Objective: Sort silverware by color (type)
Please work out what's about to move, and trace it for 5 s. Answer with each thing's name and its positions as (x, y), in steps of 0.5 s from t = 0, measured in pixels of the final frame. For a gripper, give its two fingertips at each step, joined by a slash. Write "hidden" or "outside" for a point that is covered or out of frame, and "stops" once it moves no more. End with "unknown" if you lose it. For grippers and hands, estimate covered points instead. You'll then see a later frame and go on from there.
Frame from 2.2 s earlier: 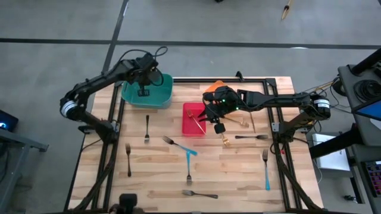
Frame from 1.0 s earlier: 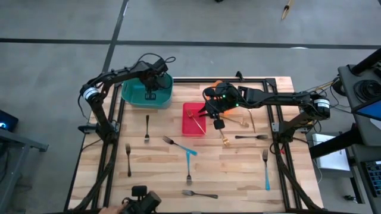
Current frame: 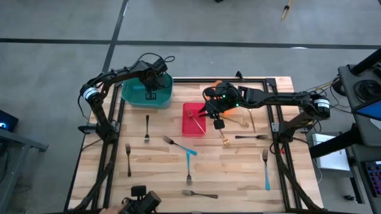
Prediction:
robot's left gripper: (152, 88)/(152, 88) (152, 88)/(152, 89) (157, 93)/(157, 93) (164, 101)/(164, 101) (160, 110)/(161, 110) (159, 109)/(159, 109) (158, 134)/(159, 134) (161, 138)/(161, 138) (161, 136)/(161, 137) (165, 132)/(165, 133) (166, 126)/(166, 127)

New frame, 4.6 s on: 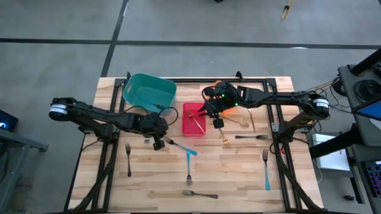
robot's left gripper: (166, 133)/(166, 133) (166, 124)/(166, 125) (167, 110)/(168, 111) (173, 119)/(173, 120) (179, 137)/(179, 138) (174, 138)/(173, 138) (164, 133)/(164, 134) (159, 132)/(159, 132) stops

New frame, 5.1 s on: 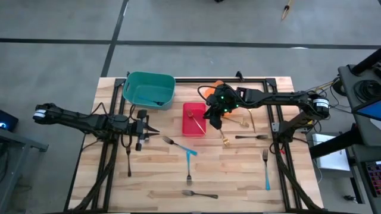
black fork: (252, 137) (252, 137) (252, 137) (252, 137) (252, 137) (252, 137) (252, 137) (252, 137) (252, 137) (252, 137) (239, 130)
robot's left gripper: (159, 133)/(159, 134) (159, 133)/(159, 134) (159, 133)/(159, 134) (159, 130)/(159, 131) (160, 130)/(159, 131) (160, 130)/(159, 131) (160, 130)/(159, 131) (160, 130)/(159, 131) (160, 130)/(160, 131) (160, 130)/(160, 130) (160, 125)/(161, 126)
robot's right gripper: (203, 118)/(203, 116) (204, 118)/(204, 117) (204, 119)/(205, 117) (221, 124)/(222, 122) (235, 124)/(236, 122) (240, 129)/(241, 128) (245, 137)/(247, 133) (248, 139)/(250, 135) (247, 138)/(247, 135) (246, 136)/(247, 136) (234, 128)/(234, 128)

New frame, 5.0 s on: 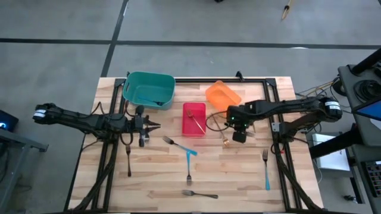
black fork: (239, 130) (228, 109) (217, 87) (215, 82) (214, 81) (214, 75) (218, 53) (218, 50) (216, 59) (221, 78) (225, 92)
robot's left gripper: (160, 125)/(161, 126) (157, 104)/(157, 105) (154, 85)/(155, 86) (156, 96)/(156, 97) (159, 96)/(159, 96) (152, 80)/(152, 81) (146, 80)/(147, 80) (145, 77)/(145, 77) (143, 72)/(144, 73) stops
robot's right gripper: (234, 128)/(234, 128) (210, 106)/(210, 106) (211, 84)/(211, 84) (203, 100)/(203, 100) (202, 100)/(202, 100) (211, 72)/(211, 72) (221, 43)/(221, 43) (212, 45)/(212, 45) (211, 52)/(211, 52) (219, 82)/(219, 82) (221, 90)/(221, 90)

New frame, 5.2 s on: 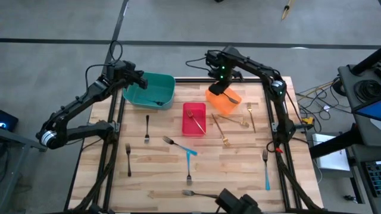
black fork: (226, 95) (228, 90) (206, 72) (183, 53) (172, 47) (168, 50) (164, 53) (164, 53) (164, 53) (163, 68) (167, 75)
robot's left gripper: (143, 72)/(143, 72) (144, 72)/(144, 72) (151, 64)/(152, 64) (154, 57)/(156, 60) (158, 61)/(161, 65) (165, 62)/(168, 65) (167, 62)/(168, 64) (166, 63)/(166, 63) (164, 66)/(164, 66) (160, 80)/(160, 80) (164, 87)/(164, 87)
robot's right gripper: (222, 93)/(223, 93) (223, 88)/(223, 88) (192, 64)/(192, 64) (177, 43)/(177, 43) (173, 42)/(173, 42) (166, 47)/(166, 47) (164, 51)/(164, 51) (164, 55)/(165, 54) (166, 57)/(170, 54) (186, 71)/(189, 66) (172, 72)/(173, 66)

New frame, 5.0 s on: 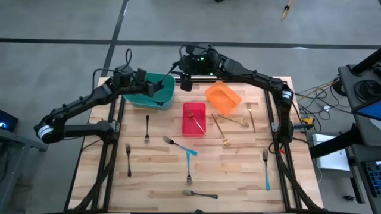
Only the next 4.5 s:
black fork: (167, 75) (169, 81) (171, 84) (172, 89) (175, 93) (177, 96) (177, 95) (179, 90) (204, 75) (224, 92)
robot's left gripper: (164, 87)/(164, 87) (167, 91)/(167, 91) (168, 91)/(168, 91) (172, 96)/(172, 96) (177, 99)/(177, 99) (178, 101)/(178, 101) (178, 101)/(178, 101) (174, 94)/(175, 94) (164, 79)/(167, 79) (162, 75)/(165, 75)
robot's right gripper: (172, 72)/(173, 66) (172, 79)/(172, 73) (175, 82)/(175, 77) (175, 89)/(175, 83) (178, 95)/(177, 90) (178, 97)/(177, 92) (178, 94)/(178, 94) (183, 91)/(183, 91) (203, 77)/(203, 77) (225, 96)/(225, 96)

